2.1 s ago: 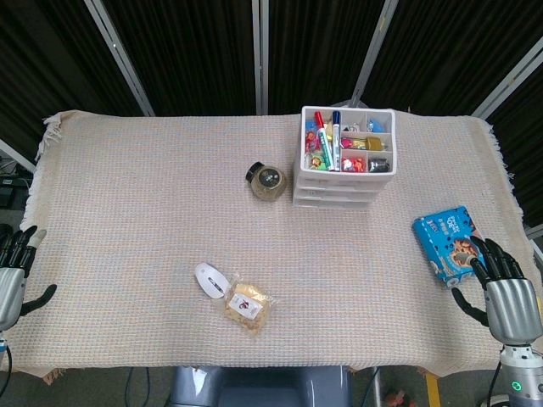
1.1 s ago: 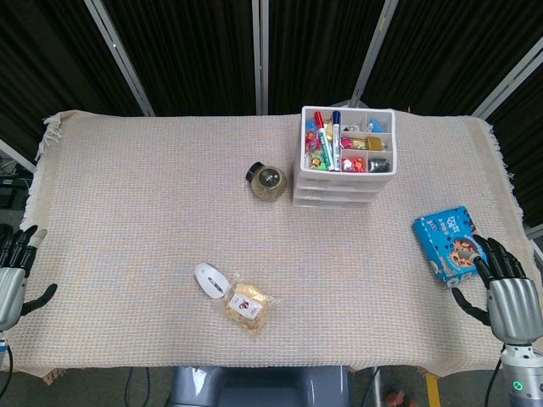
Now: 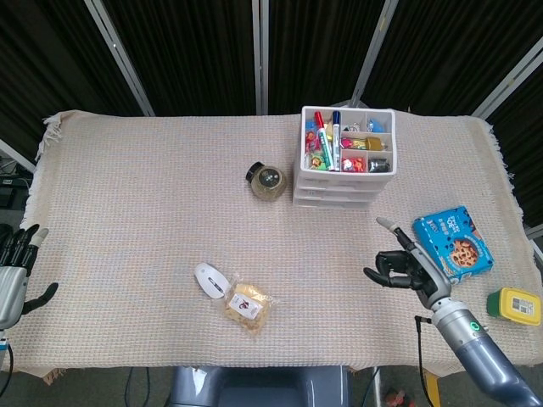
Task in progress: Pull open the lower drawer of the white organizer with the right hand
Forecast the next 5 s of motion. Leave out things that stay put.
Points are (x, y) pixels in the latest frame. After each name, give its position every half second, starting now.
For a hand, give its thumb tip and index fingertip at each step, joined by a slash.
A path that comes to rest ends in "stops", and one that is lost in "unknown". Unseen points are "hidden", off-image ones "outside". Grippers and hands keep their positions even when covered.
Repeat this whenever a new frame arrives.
right robot hand: (365, 270)/(378, 219) (337, 249)/(348, 212) (336, 234)/(349, 208) (330, 224)/(341, 205) (317, 220)/(329, 204) (313, 214)/(324, 201) (315, 209)/(327, 198) (316, 204)/(323, 199) (314, 203)/(318, 200) (311, 209)/(314, 205) (310, 219)/(318, 208)

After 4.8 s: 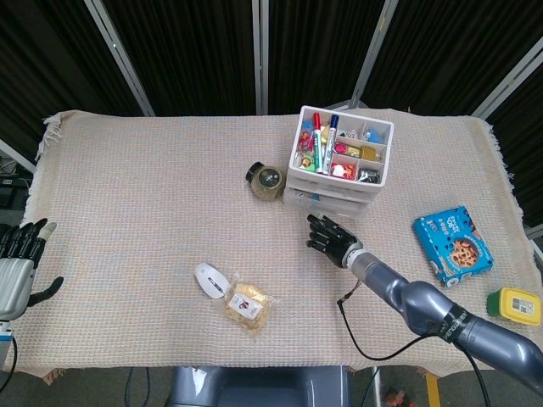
clear plastic drawer: (326, 193) (326, 193) (326, 193) (326, 193) (326, 194) (326, 198) (325, 206) (326, 216) (327, 221) stops
small white piece: hidden hidden hidden hidden hidden hidden (338, 204) (339, 213) (339, 218) stops
right robot hand: (309, 216)/(311, 211) (314, 225)/(331, 203) (327, 232)/(347, 198) (337, 236)/(355, 200) (340, 236)/(357, 202) (340, 238)/(355, 206) (342, 244)/(355, 214) (347, 255)/(357, 226) (349, 261)/(359, 229) (348, 250)/(361, 216) (346, 237)/(355, 201)

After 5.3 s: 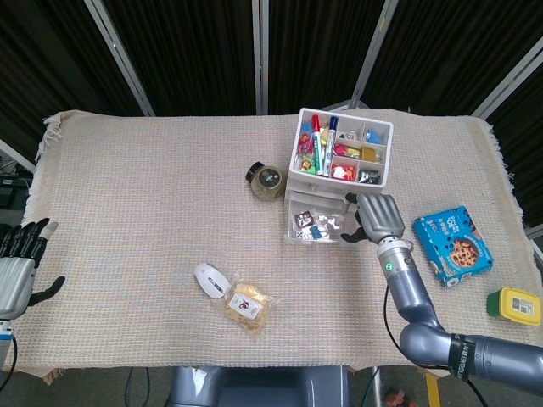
right robot hand: (341, 235)/(347, 199) (337, 242)/(340, 201) (336, 232)/(339, 201) (341, 232)/(340, 203) (344, 233)/(340, 203) (344, 230)/(337, 203) (344, 228)/(336, 203) (343, 228)/(335, 206) (342, 227)/(335, 208) (341, 225)/(336, 210) (343, 222)/(337, 209)

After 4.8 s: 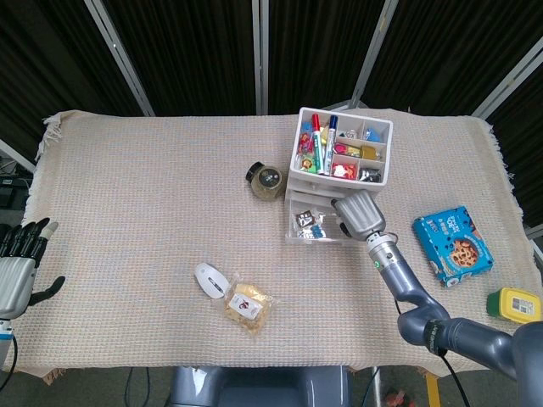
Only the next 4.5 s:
small white piece: (339, 220) (344, 215) (397, 203) (425, 221) (438, 234) (445, 241) stops
right robot hand: (341, 224)/(336, 211) (345, 219)/(339, 205) (397, 209)/(396, 195) (426, 226)/(426, 213) (439, 238)/(439, 226) (445, 246)/(447, 231) (449, 248)/(452, 231) (450, 250)/(457, 222) (449, 254)/(461, 210) (449, 257)/(465, 200)

